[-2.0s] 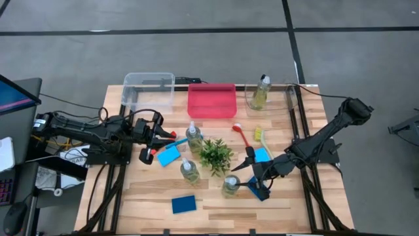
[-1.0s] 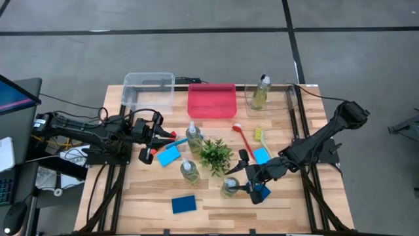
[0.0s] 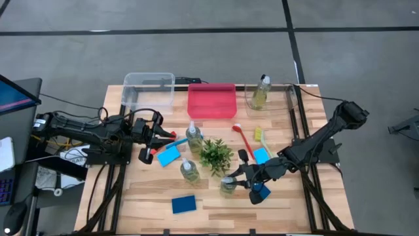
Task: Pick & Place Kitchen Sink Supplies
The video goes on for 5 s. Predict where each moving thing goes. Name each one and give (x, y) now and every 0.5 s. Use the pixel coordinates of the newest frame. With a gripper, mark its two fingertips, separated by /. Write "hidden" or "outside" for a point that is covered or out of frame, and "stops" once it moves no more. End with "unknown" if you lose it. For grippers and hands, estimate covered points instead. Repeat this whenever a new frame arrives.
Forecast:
clear spray bottle with yellow liquid: (228, 186) (228, 186) (237, 168) (246, 150) (261, 124) (278, 96) (291, 83) (293, 90) (287, 86) (287, 88) (289, 96)
right gripper: (226, 178)/(227, 184) (226, 178)/(227, 184) (240, 156)/(239, 162) (254, 134)/(252, 139) (270, 109)/(267, 113) (287, 83)/(281, 85) (300, 69)/(294, 70) (304, 74)/(298, 72) (296, 72)/(290, 70) (296, 75)/(290, 73) (297, 82)/(292, 80)

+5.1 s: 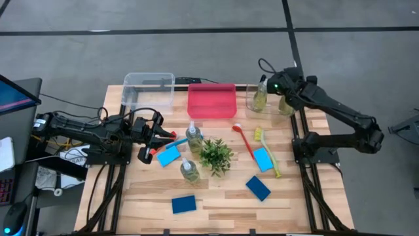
clear spray bottle with yellow liquid: (289, 98) (289, 98) (285, 89) (282, 88) (284, 89) (280, 92) stops
left gripper: (175, 136)/(175, 141) (175, 136)/(175, 141) (175, 136)/(175, 141) (175, 136)/(175, 140) (175, 136)/(175, 140) (175, 136)/(175, 140) (175, 136)/(175, 140) (178, 146)/(177, 150) (180, 162)/(178, 166) (185, 163)/(182, 169) (188, 160)/(185, 170)
right gripper: (298, 83)/(292, 81) (298, 84)/(292, 82) (294, 76)/(288, 74) (292, 75)/(286, 73) (294, 76)/(288, 74) (291, 79)/(285, 77) (289, 80)/(282, 78) (284, 83)/(275, 84) (270, 95)/(265, 100) (260, 104)/(255, 110) (254, 109)/(250, 114)

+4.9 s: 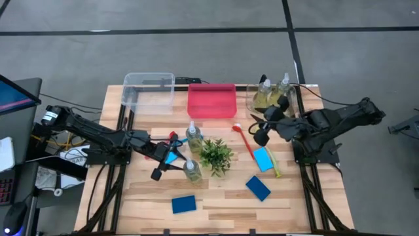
left gripper: (187, 161)/(184, 170) (189, 159)/(187, 170) (190, 159)/(189, 169) (191, 160)/(191, 168) (192, 160)/(192, 167) (187, 162)/(188, 169) (183, 162)/(185, 169) (182, 160)/(183, 167) (181, 158)/(182, 164) stops
right gripper: (254, 108)/(250, 114) (252, 110)/(248, 116) (251, 112)/(246, 118) (250, 114)/(246, 120) (249, 116)/(245, 122) (249, 116)/(245, 122) (247, 118)/(243, 125) (243, 125)/(240, 132) (238, 131)/(236, 140) (225, 138)/(227, 155) (210, 144)/(212, 162)

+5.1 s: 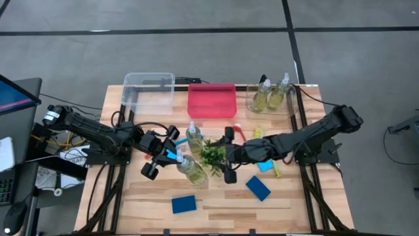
clear spray bottle with yellow liquid: (191, 169) (189, 170) (190, 168) (188, 168) (188, 168) (188, 168) (188, 168) (188, 168) (187, 168) (190, 167) (205, 153)
left gripper: (180, 157)/(181, 163) (180, 158)/(181, 165) (181, 157)/(182, 163) (181, 157)/(182, 164) (180, 158)/(181, 165) (180, 158)/(181, 165) (181, 157)/(181, 165) (183, 155)/(180, 166) (182, 154)/(177, 164) (181, 151)/(177, 162) (182, 144)/(179, 156)
right gripper: (207, 145)/(209, 163) (194, 153)/(194, 170) (192, 158)/(190, 175) (189, 158)/(186, 176) (188, 157)/(185, 175) (189, 159)/(187, 174) (189, 159)/(187, 174) (189, 159)/(187, 173) (189, 159)/(187, 175) (192, 158)/(190, 174) (208, 145)/(204, 160)

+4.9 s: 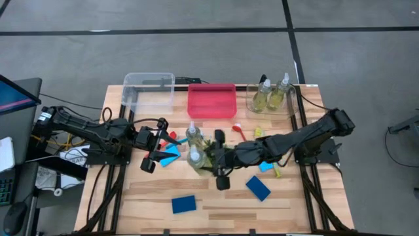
clear spray bottle with yellow liquid: (199, 160) (228, 127) (250, 107) (269, 92) (278, 95) (279, 100) (278, 99) (279, 95) (280, 92) (277, 93) (270, 99)
left gripper: (181, 144)/(179, 156) (183, 146)/(181, 157) (188, 148)/(186, 159) (192, 151)/(190, 161) stops
right gripper: (202, 151)/(199, 168) (234, 118)/(224, 130) (257, 103)/(245, 110) (276, 92)/(264, 95) (285, 95)/(270, 95) (286, 98)/(270, 96) (285, 97)/(270, 95) (286, 95)/(271, 92) (287, 93)/(273, 90) (285, 94)/(270, 91) (278, 98)/(263, 96)

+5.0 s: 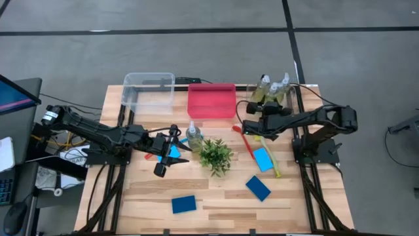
right gripper: (278, 98)/(263, 96) (277, 100)/(262, 98) (276, 101)/(261, 98) (275, 102)/(260, 99) (275, 102)/(260, 100) (274, 101)/(260, 100) (273, 101)/(259, 101) (272, 102)/(257, 104) (272, 103)/(258, 106) (271, 105)/(258, 109) (265, 110)/(254, 117)

